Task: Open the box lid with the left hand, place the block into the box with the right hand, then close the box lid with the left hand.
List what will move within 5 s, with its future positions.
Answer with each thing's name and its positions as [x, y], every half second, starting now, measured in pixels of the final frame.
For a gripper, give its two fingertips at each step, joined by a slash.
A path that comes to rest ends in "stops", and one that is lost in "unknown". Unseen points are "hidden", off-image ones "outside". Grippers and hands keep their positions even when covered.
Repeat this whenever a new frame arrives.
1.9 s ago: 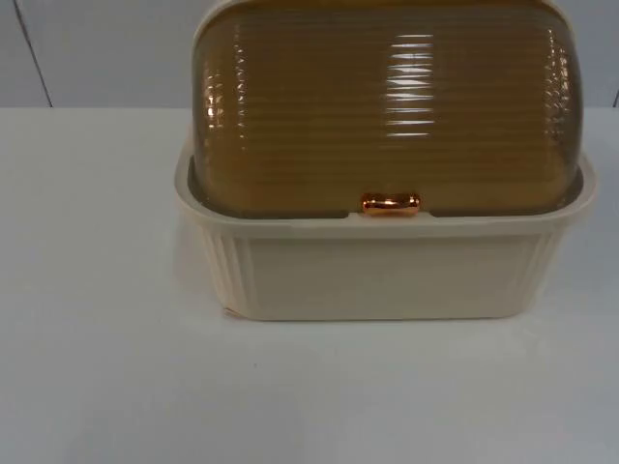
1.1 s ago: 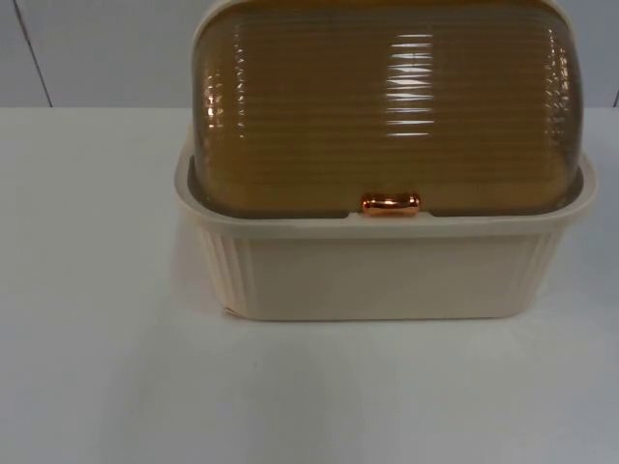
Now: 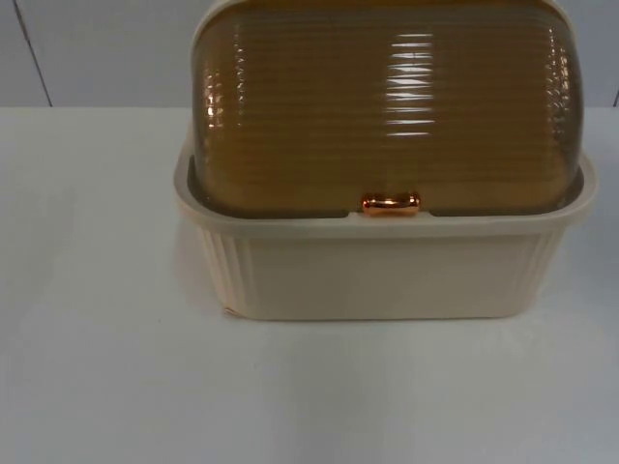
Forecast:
left gripper: outside [269, 124]/[228, 25] [365, 234]/[350, 77] [392, 287]/[414, 101] [418, 253]/[425, 97] [406, 236]/[410, 136] [393, 218]/[394, 175] [386, 203]/[385, 184] [393, 210]/[391, 194] [393, 216]/[392, 201] [393, 218]/[393, 202]

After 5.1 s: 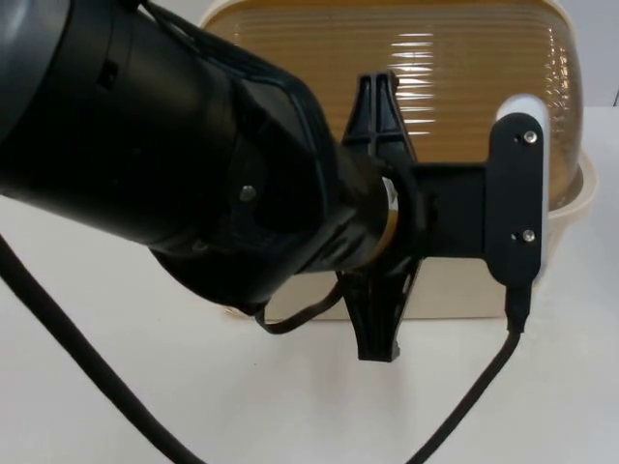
translucent amber ribbed box lid: [388, 108] [388, 108] [388, 108] [388, 106] [388, 95] [387, 53] [386, 35] stops
left gripper: [394, 218]/[394, 203] [387, 214]/[387, 198] [386, 216]/[387, 201] [381, 212]/[381, 197] [372, 187]/[373, 172] [371, 84]/[371, 68] [377, 28]/[376, 13] [388, 20]/[385, 4] outside outside outside

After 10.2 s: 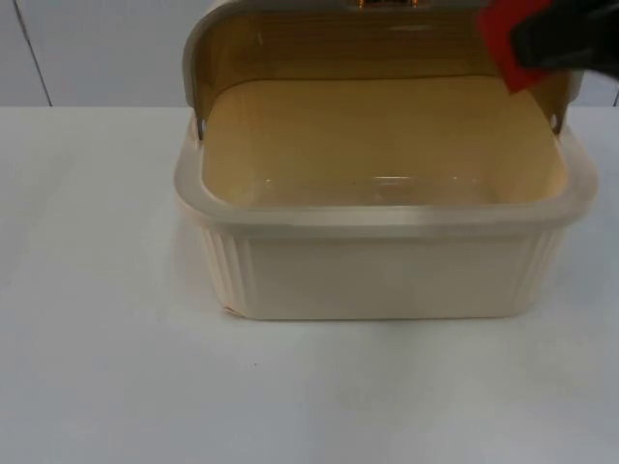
red block: [530, 35] [461, 118] [453, 127] [407, 203] stops
right gripper: [516, 46]/[535, 17] [436, 142]/[461, 108] [425, 155]/[449, 119] [398, 155]/[427, 122] [443, 195]/[480, 145] [471, 231]/[510, 168] outside outside outside outside outside

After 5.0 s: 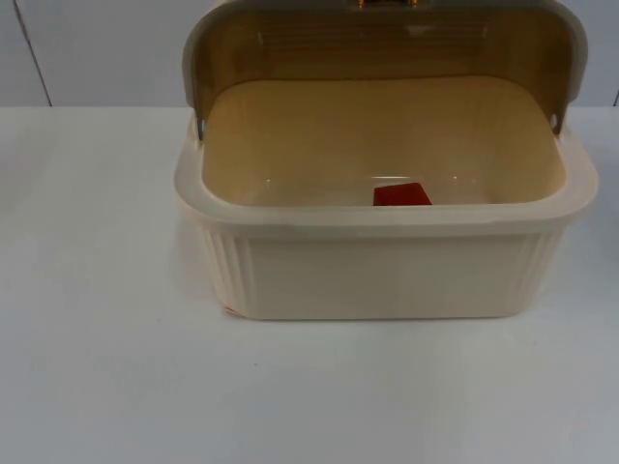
translucent amber ribbed box lid: [385, 39] [385, 39] [385, 39] [385, 39] [385, 39] [385, 38] [385, 38] [387, 35] [387, 61] [388, 87] [388, 108]

